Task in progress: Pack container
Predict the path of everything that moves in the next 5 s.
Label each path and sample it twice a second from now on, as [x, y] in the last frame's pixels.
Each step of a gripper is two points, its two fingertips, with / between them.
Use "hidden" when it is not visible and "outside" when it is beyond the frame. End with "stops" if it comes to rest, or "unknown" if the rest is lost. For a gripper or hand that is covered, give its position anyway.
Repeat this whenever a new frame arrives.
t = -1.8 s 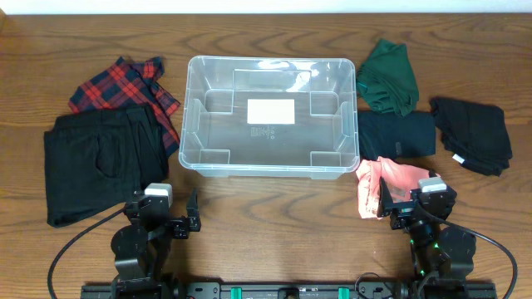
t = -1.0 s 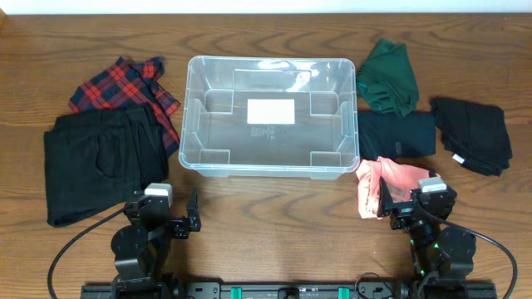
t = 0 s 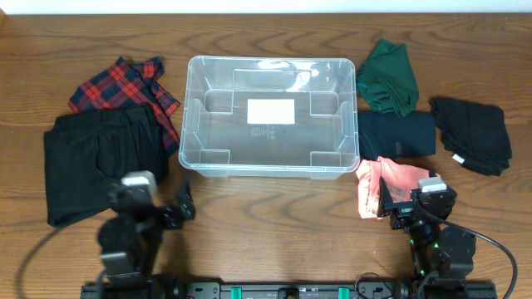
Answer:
large black folded pants: [103, 161] [103, 161] [103, 161] [103, 161] [103, 161] [103, 161] [103, 160] [109, 156] [79, 131] [137, 56] [208, 73]
robot's left gripper: [140, 179]/[183, 175] [83, 114]/[139, 104] [12, 198]/[45, 153] outside/[5, 191] [18, 214]/[43, 180] [40, 211]/[60, 181] [56, 201]/[65, 184] [70, 193]/[70, 191] [30, 137]/[30, 136] [128, 49]/[129, 50] [287, 43]/[288, 43]

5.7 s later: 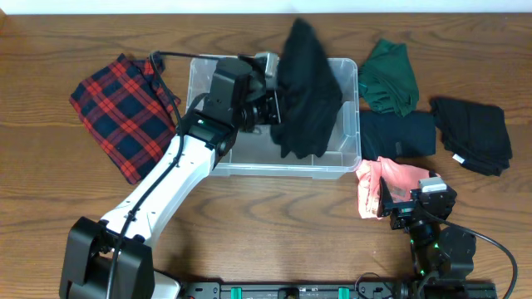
large black folded pants: [307, 96] [285, 114] [275, 120] stops
red plaid shirt: [128, 114] [128, 114] [128, 114] [128, 114] [129, 114] [133, 109] [141, 93] [150, 72] [160, 50] [253, 78] [268, 106]
robot's left gripper: [290, 100]/[292, 100] [247, 127]/[252, 125] [167, 106]/[206, 88] [76, 134]/[103, 103] [97, 153]/[110, 124] [103, 135]/[115, 111] [116, 126]/[117, 125] [119, 105]/[120, 104] [144, 48]/[145, 49] [281, 81]/[281, 82] [248, 113]/[248, 113]

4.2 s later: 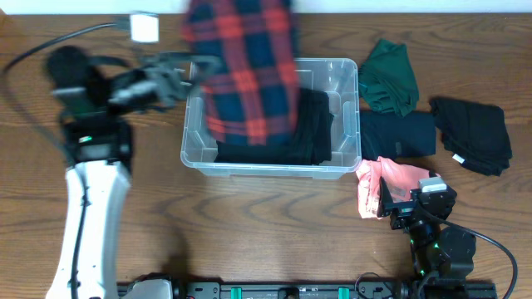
large black folded pants: [274, 121] [274, 121] [272, 122] [263, 121] stops
red plaid shirt: [245, 62] [260, 91] [268, 114] [258, 114] stops
clear plastic bin: [272, 116] [272, 116] [270, 116] [261, 116] stops
robot's left gripper: [226, 60]/[227, 61] [272, 88]/[272, 88] [237, 123]/[238, 122] [219, 124]/[228, 122] [215, 75]/[230, 76] [261, 109]/[277, 112] [263, 108]/[278, 109] [174, 75]/[200, 74] [85, 129]/[126, 104] stops
robot's right gripper: [382, 178]/[427, 173] [382, 178]/[427, 173] [382, 178]/[427, 173] [382, 178]/[427, 173] [382, 178]/[427, 173] [382, 178]/[427, 173] [382, 178]/[427, 173] [382, 178]/[427, 173] [370, 177]/[410, 167] [380, 144]/[420, 141] [400, 81]/[434, 90]

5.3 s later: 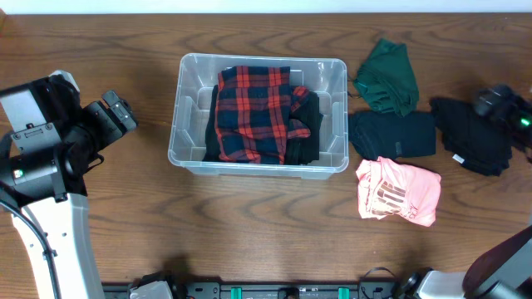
small black garment with white tag: [473, 135] [473, 135] [473, 135] [469, 133] [463, 129] [461, 128] [460, 114] [462, 54] [321, 38] [315, 60] [309, 83]
robot's right gripper: [480, 94]/[505, 120] [499, 138]/[515, 167] [500, 144]/[515, 173] [489, 134]/[502, 157] [477, 142]/[484, 155] [476, 146]/[480, 153] [478, 136]/[478, 136] [487, 55]/[487, 55] [319, 42]/[319, 42] [287, 89]/[287, 89] [327, 97]/[327, 97]

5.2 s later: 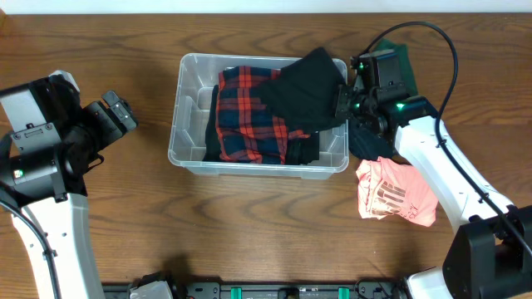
green garment: [387, 79] [387, 79] [387, 79] [387, 79] [387, 79] [387, 79] [386, 79] [382, 77] [381, 73] [385, 63] [359, 50]
robot's right gripper: [340, 99]/[340, 99] [329, 82]/[356, 86] [336, 69]/[336, 69] [313, 95]/[313, 95] [365, 44]/[393, 47] [426, 73]/[457, 84] [411, 75]/[430, 88] [394, 82]/[408, 96] [386, 86]/[398, 97] [389, 91]/[389, 91] [403, 18]/[403, 19]

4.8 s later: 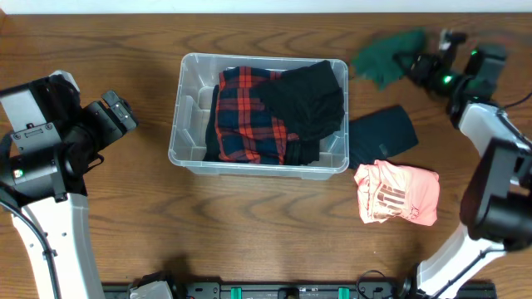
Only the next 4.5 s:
green garment: [387, 57] [316, 38] [246, 76] [242, 107] [249, 106] stops
navy folded garment: [380, 136] [380, 136] [380, 136] [380, 136] [380, 136] [380, 136] [380, 136] [378, 136] [382, 108] [358, 76]
robot's right gripper: [397, 48]/[397, 49] [347, 24]/[347, 24] [243, 94]/[243, 94] [265, 115]/[265, 115] [297, 83]/[311, 81] [411, 88]/[432, 99] [404, 129]/[425, 141] [392, 132]/[400, 135] [399, 109]/[400, 109] [386, 66]/[387, 66]

